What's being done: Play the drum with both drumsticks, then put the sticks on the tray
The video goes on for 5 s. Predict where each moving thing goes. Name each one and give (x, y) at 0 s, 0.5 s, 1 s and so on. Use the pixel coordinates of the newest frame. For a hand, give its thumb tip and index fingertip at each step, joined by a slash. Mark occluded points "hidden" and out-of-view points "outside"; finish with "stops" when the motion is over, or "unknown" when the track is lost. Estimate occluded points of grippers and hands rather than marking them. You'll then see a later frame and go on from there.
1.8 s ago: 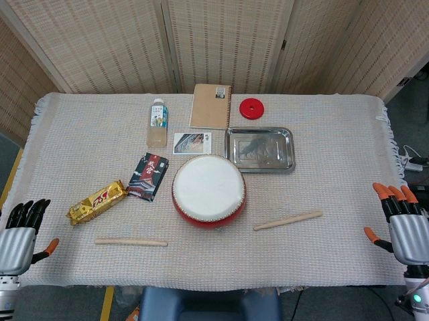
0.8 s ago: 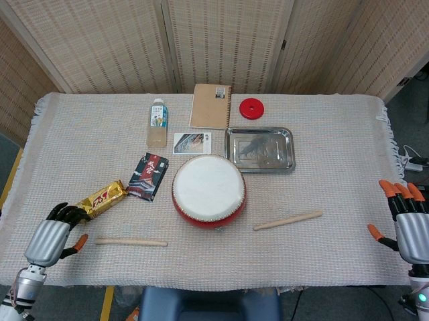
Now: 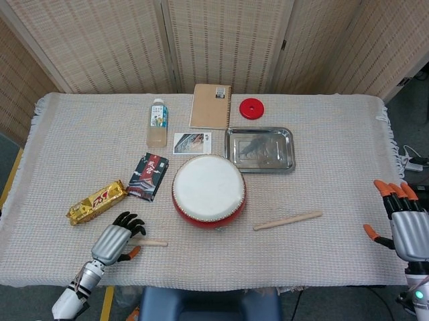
wooden drumstick: (131, 242) (131, 243) (130, 240) (125, 226) (116, 213) (110, 213) (105, 223) (104, 227) (105, 229) (105, 232) (103, 236)
left robot hand: (139, 247)/(144, 233) (141, 248)/(145, 238) (142, 244)/(144, 236) (132, 227)/(134, 220) (112, 208)/(120, 206) (105, 204)/(117, 211) (111, 213)/(113, 222) (120, 223)/(114, 229) (128, 230)/(116, 235) (132, 236)/(116, 242) (134, 245)/(117, 250)

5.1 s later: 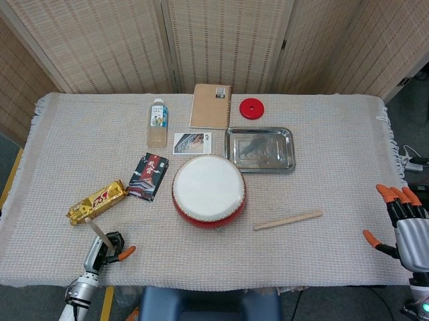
wooden drumstick: (103, 237) (109, 241) (99, 233) (97, 226) (95, 223) (94, 223) (90, 223) (91, 223) (90, 225) (88, 227) (88, 228)
wooden drumstick: (288, 221) (288, 221) (288, 221) (288, 221) (288, 221) (288, 221) (284, 215) (282, 203) (296, 198) (300, 200) (301, 200)
left robot hand: (134, 247)/(117, 252) (128, 240)/(113, 251) (113, 229)/(99, 237) (105, 222)/(92, 232) (101, 218)/(87, 228) (101, 218)/(86, 228) (96, 220)/(82, 228) (98, 219)/(82, 229) (96, 222)/(82, 230) stops
right robot hand: (365, 231)/(377, 186) (365, 232)/(379, 186) (345, 237)/(346, 194) (306, 230)/(303, 205) (281, 227)/(275, 215) (276, 227)/(272, 219) (273, 221)/(270, 213) (282, 205)/(280, 197) (299, 197)/(291, 191) (298, 199)/(289, 195) (285, 209)/(291, 203)

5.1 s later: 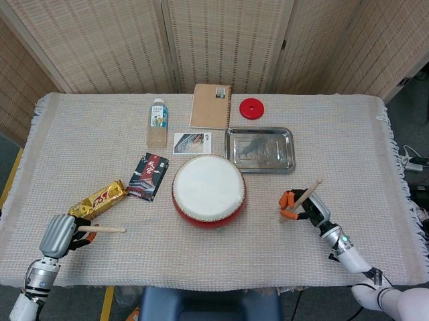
wooden drumstick: (88, 229) (89, 229) (88, 229) (90, 227) (105, 213) (127, 195) (149, 185) (159, 183) (160, 181) (164, 183) (166, 185)
wooden drumstick: (301, 200) (296, 201) (281, 207) (278, 210) (282, 196) (271, 171) (261, 160) (257, 160) (253, 160) (252, 159) (248, 159)
left robot hand: (97, 225)/(80, 233) (98, 225)/(81, 234) (97, 225)/(81, 234) (97, 223)/(81, 232) (107, 210)/(93, 216) (122, 192)/(111, 198) (139, 183)/(130, 188) (148, 182)/(140, 187) (149, 180)/(140, 185) (153, 181)/(145, 186) (155, 183)/(147, 188)
right robot hand: (282, 212)/(291, 205) (272, 220)/(286, 214) (264, 216)/(281, 217) (266, 217)/(280, 218) (274, 203)/(284, 203) (262, 177)/(271, 178) (249, 165)/(259, 166) (246, 165)/(255, 166) (244, 165)/(253, 166) stops

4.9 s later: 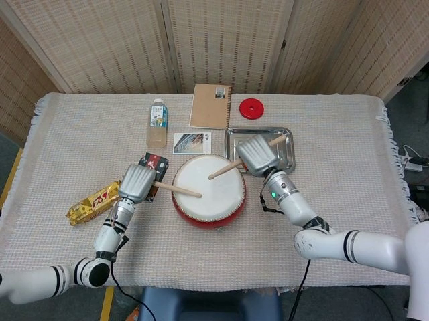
wooden drumstick: (167, 187) (161, 177) (162, 179) (162, 180) (164, 182) (164, 181) (163, 178) (162, 177) (161, 177) (160, 180) (144, 176)
wooden drumstick: (247, 157) (249, 165) (249, 161) (247, 161) (244, 161) (246, 161) (250, 163) (251, 165) (251, 166) (256, 159) (270, 147)
left robot hand: (156, 185)/(148, 189) (149, 176)/(140, 181) (151, 179)/(143, 183) (152, 180)/(143, 184) (153, 181)/(145, 186) (153, 180)/(144, 184) (151, 178)/(142, 182) (149, 176)/(141, 181) (149, 177)/(140, 181) (148, 179)/(139, 184) (133, 176)/(124, 181)
right robot hand: (242, 162)/(250, 162) (243, 169)/(251, 170) (241, 166)/(249, 167) (239, 166)/(247, 167) (238, 165)/(246, 166) (239, 166)/(247, 167) (243, 168)/(251, 168) (244, 169)/(252, 171) (244, 170)/(252, 171) (250, 163)/(259, 164) (266, 151)/(275, 152)

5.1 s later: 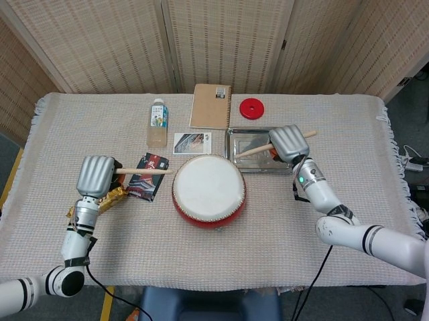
wooden drumstick: (133, 171) (121, 173) (119, 173) (124, 173) (137, 173) (158, 174) (179, 173) (188, 171) (190, 173) stops
wooden drumstick: (276, 145) (274, 145) (270, 151) (265, 150) (263, 144) (263, 143) (263, 140) stops
left robot hand: (123, 172)/(113, 177) (111, 174)/(101, 180) (109, 175)/(99, 181) (115, 175)/(104, 180) (126, 175)/(116, 179) (144, 174)/(135, 179) (165, 173)/(157, 176) (174, 172)/(166, 175) (174, 174)/(168, 176) (174, 176)/(172, 174) (174, 178)/(178, 164)
right robot hand: (271, 150)/(280, 150) (270, 149)/(276, 149) (266, 155)/(267, 146) (265, 161)/(259, 130) (255, 169)/(245, 134) (237, 181)/(222, 145) (223, 189)/(208, 157) (204, 192)/(195, 168) (196, 188)/(195, 174) (193, 180)/(196, 170) (195, 179)/(197, 170)

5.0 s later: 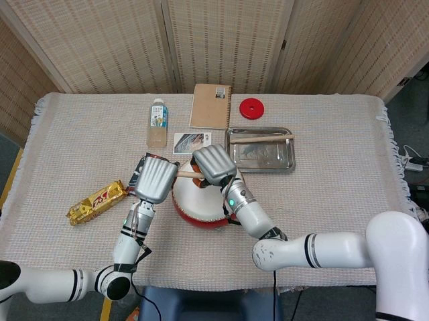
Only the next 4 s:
wooden drumstick: (190, 175) (191, 177) (194, 177) (226, 161) (259, 149) (268, 152) (263, 159) (265, 142) (265, 143)
left robot hand: (174, 178)/(178, 164) (174, 179)/(180, 162) (174, 179)/(179, 161) (167, 179)/(171, 158) (152, 179)/(159, 142) (135, 176)/(138, 137) (127, 175)/(127, 137) (117, 175)/(115, 138) (82, 190)/(74, 154)
right robot hand: (194, 179)/(197, 170) (202, 179)/(203, 171) (209, 179)/(209, 170) (242, 165)/(243, 155) (274, 155)/(275, 144) (283, 156)/(283, 148) (277, 162)/(275, 150) (284, 159)/(275, 123) (324, 173)/(321, 124)

